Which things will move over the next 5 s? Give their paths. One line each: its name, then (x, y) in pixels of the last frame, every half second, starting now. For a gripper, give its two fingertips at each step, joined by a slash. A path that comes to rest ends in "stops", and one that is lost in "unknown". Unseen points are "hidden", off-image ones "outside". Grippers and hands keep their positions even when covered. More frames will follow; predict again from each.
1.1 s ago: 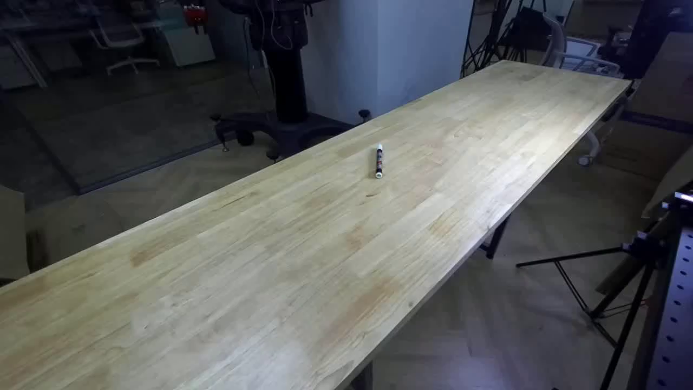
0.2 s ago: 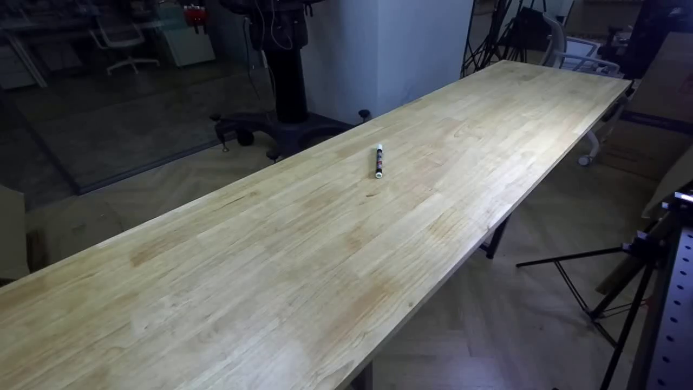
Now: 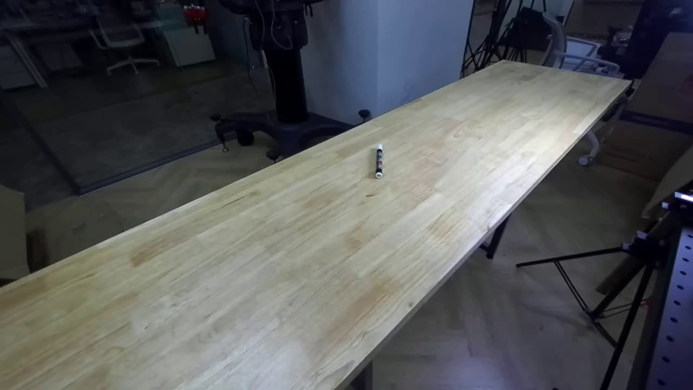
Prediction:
gripper: outside outside (533, 13)/(490, 21) (460, 64)/(420, 74) (454, 67)/(414, 77) (418, 101)/(380, 102) (410, 124)/(375, 122) (414, 143)/(379, 143) (413, 150)/(379, 151) (406, 154)/(373, 154) (393, 156)/(375, 156)

